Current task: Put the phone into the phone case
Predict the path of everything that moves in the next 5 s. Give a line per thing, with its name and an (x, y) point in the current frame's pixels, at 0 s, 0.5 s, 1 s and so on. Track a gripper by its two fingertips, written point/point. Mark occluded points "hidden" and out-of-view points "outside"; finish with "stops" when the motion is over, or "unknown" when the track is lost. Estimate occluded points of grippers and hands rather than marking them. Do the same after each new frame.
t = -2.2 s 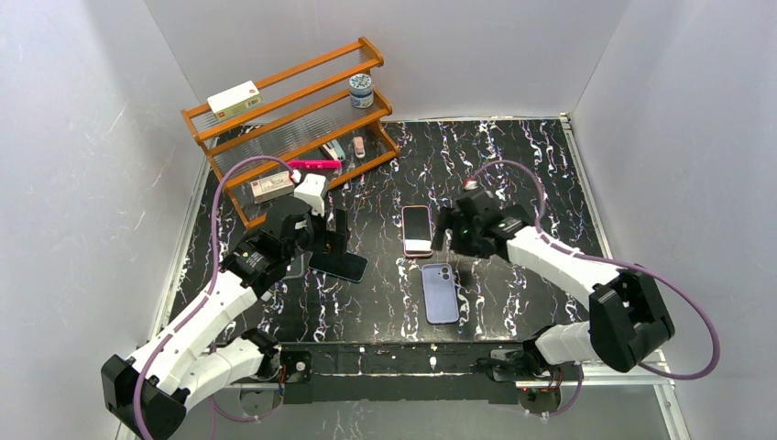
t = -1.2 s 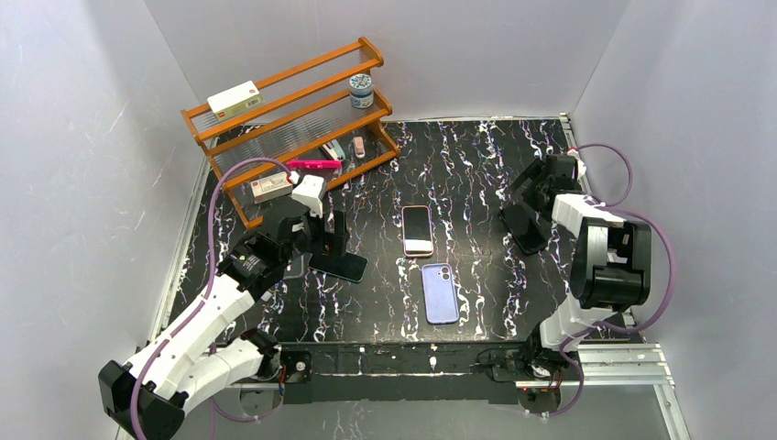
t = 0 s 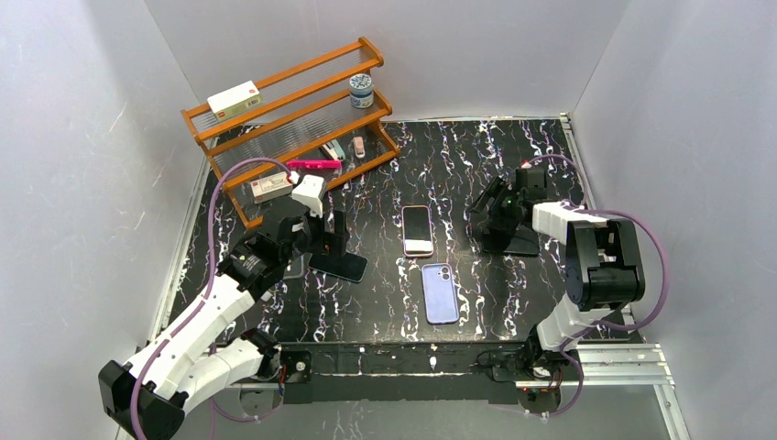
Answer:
black phone: (510, 241) (500, 255) (520, 261) (521, 261) (520, 262) (512, 261) (495, 258) (484, 258) stops
robot's left gripper: (314, 226)/(348, 232) (314, 225)/(348, 232) (314, 225)/(348, 231) (314, 225)/(348, 231) (315, 226)/(349, 232) (311, 226)/(345, 231) (320, 230)/(353, 235) (331, 236)/(362, 241) stops
robot's right gripper: (470, 209)/(490, 224) (474, 238)/(493, 256) (496, 239)/(524, 260) (502, 241)/(534, 254) (504, 244)/(536, 256) (500, 243)/(526, 254) (485, 248)/(508, 260) (467, 248)/(499, 253) (465, 254)/(496, 252) (466, 252)/(496, 247) (466, 252)/(491, 246)

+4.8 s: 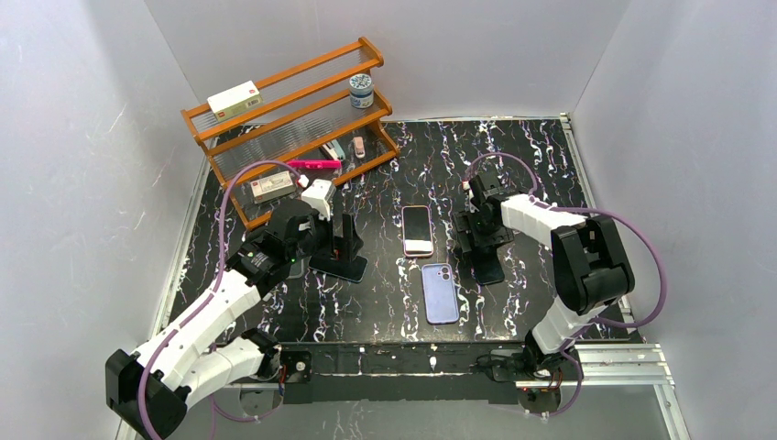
black phone: (484, 258) (483, 258) (479, 266) (467, 270) (456, 275) (449, 281) (443, 288) stops
robot's left gripper: (330, 235)/(361, 240) (329, 234)/(361, 240) (329, 234)/(360, 239) (329, 234)/(360, 239) (329, 234)/(360, 239) (329, 234)/(360, 239) (329, 234)/(360, 239) (329, 234)/(360, 239) (329, 234)/(360, 239) (359, 250)/(380, 251) (393, 274)/(406, 273)
robot's right gripper: (466, 253)/(494, 246) (465, 252)/(490, 247) (463, 259)/(490, 257) (460, 259)/(487, 259) (429, 268)/(454, 270) (424, 275)/(449, 277) (426, 278)/(451, 279) (425, 281)/(452, 281) (425, 276)/(454, 276) (440, 273)/(460, 276) (447, 288)/(460, 293)

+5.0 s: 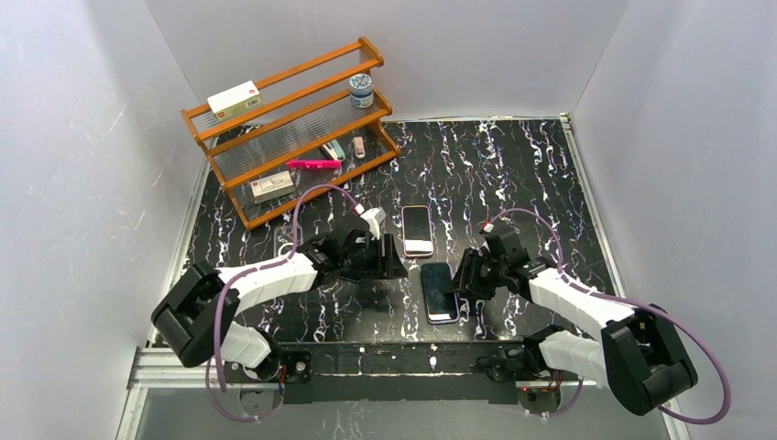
black phone: (439, 292) (432, 292) (426, 292) (424, 291) (424, 290) (424, 292) (424, 292) (428, 294) (429, 294) (425, 287) (421, 264)
lavender phone case: (439, 293) (433, 293) (427, 293) (424, 292) (424, 292) (424, 293) (424, 293) (428, 295) (429, 295) (425, 289) (421, 264)
robot's left gripper: (394, 274)/(407, 273) (411, 290)/(417, 289) (416, 290)/(418, 290) (417, 292)/(419, 291) (418, 292)/(420, 292) (410, 280)/(421, 279) (407, 283)/(418, 282) (415, 289)/(417, 289) (417, 291)/(418, 291) (404, 277)/(420, 273) (399, 238)/(412, 230)
robot's right gripper: (446, 289)/(459, 294) (438, 287)/(449, 293) (435, 285)/(443, 292) (432, 283)/(439, 290) (431, 285)/(435, 290) (433, 288)/(435, 291) (432, 287)/(436, 291) (433, 290)/(437, 295) (432, 292)/(436, 296) (430, 285)/(433, 287) (427, 263)/(428, 264)

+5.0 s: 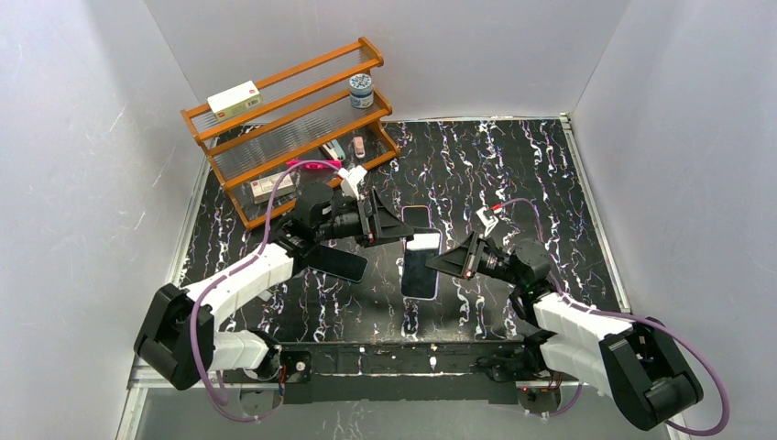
black phone: (421, 264) (422, 259) (423, 261) (425, 253) (424, 247) (424, 245) (427, 237) (427, 238) (420, 251) (417, 260) (416, 260)
lavender phone case: (421, 264) (422, 259) (423, 261) (425, 253) (424, 247) (424, 245) (427, 237) (427, 238) (420, 251) (417, 260) (416, 260)
robot's left gripper: (401, 237)/(412, 230) (409, 237)/(412, 233) (416, 241)/(417, 240) (416, 244)/(418, 239) (414, 244)/(414, 244) (410, 250)/(414, 247) (410, 253)/(413, 249) (411, 255)/(411, 254) (398, 240)/(406, 233) (399, 226)/(404, 220) (402, 225)/(403, 225)
robot's right gripper: (427, 262)/(428, 262) (430, 257)/(429, 258) (429, 260)/(428, 260) (428, 253)/(427, 253) (431, 241)/(430, 242) (429, 241)/(428, 242) (432, 233)/(432, 234) (432, 233)/(431, 235) (422, 246)/(422, 247) (420, 257)/(420, 257) (419, 254)/(417, 255)

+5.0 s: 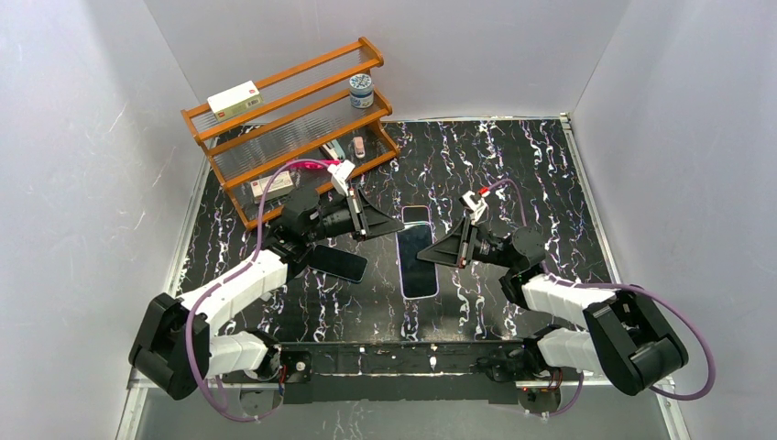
black phone: (416, 260) (414, 258) (414, 246) (413, 244) (414, 250) (414, 252) (411, 255) (410, 252) (409, 248) (423, 231) (444, 235)
lavender phone case: (416, 260) (414, 258) (414, 246) (413, 244) (414, 250) (414, 252) (411, 255) (410, 252) (409, 248) (423, 231) (444, 235)
robot's left gripper: (402, 225)/(403, 225) (396, 226)/(400, 225) (395, 235)/(403, 231) (402, 232)/(402, 231) (402, 237)/(402, 237) (400, 238)/(401, 237) (398, 241)/(398, 241) (397, 237)/(398, 237) (390, 239)/(392, 238) (355, 228)/(381, 232) (341, 230)/(370, 237)
robot's right gripper: (419, 254)/(417, 255) (415, 249)/(415, 250) (415, 238)/(415, 238) (415, 236)/(414, 237) (421, 233)/(419, 235) (421, 231)/(421, 231) (419, 234)/(419, 235) (412, 247)/(412, 248) (409, 250)/(409, 250) (420, 229)/(421, 229) (448, 232)/(450, 233)

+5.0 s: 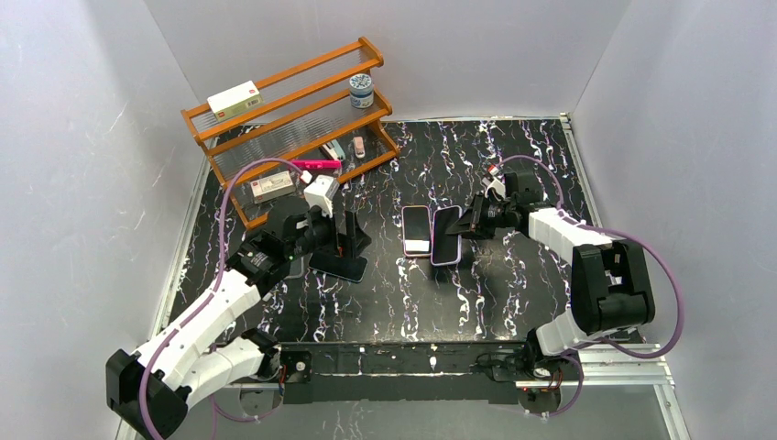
black phone: (446, 236) (421, 229) (409, 228) (408, 232) (408, 235) (408, 240) (400, 244) (383, 221) (380, 228) stops
lavender phone case: (446, 236) (421, 229) (409, 228) (408, 232) (408, 235) (408, 240) (400, 244) (383, 221) (380, 228) stops
robot's left gripper: (341, 230)/(370, 237) (379, 235)/(395, 233) (398, 237)/(404, 233) (403, 239)/(403, 239) (402, 242)/(403, 242) (400, 245)/(401, 245) (394, 249)/(395, 249) (382, 223)/(384, 223) (378, 231)/(381, 229) (357, 236)/(375, 229) (310, 239)/(338, 228)
robot's right gripper: (448, 232)/(450, 233) (431, 222)/(431, 222) (414, 226)/(414, 226) (412, 224)/(415, 225) (421, 211)/(423, 211) (423, 216)/(424, 216) (424, 214)/(438, 216) (430, 219)/(446, 219) (432, 222)/(449, 221) stops

